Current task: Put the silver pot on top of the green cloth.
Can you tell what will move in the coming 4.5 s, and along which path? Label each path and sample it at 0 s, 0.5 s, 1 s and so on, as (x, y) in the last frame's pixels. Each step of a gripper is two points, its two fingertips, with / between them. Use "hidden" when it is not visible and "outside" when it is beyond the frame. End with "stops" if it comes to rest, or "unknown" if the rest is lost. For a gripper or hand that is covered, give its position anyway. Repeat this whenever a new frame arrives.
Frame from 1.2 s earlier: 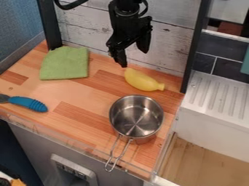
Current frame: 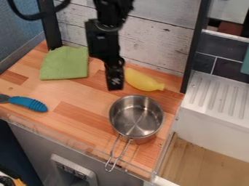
silver pot: (135, 122) (135, 122) (133, 122) (125, 127) (108, 118) (91, 91) (75, 66) (66, 59) (68, 60) (67, 62)
black robot gripper: (115, 90)/(119, 75) (124, 109)/(110, 90) (119, 116)/(109, 103) (112, 119)/(106, 113) (99, 104)/(94, 100) (79, 78)/(75, 75) (59, 58)/(56, 54) (48, 53)/(45, 51) (51, 54)/(46, 52) (54, 55)/(44, 53)

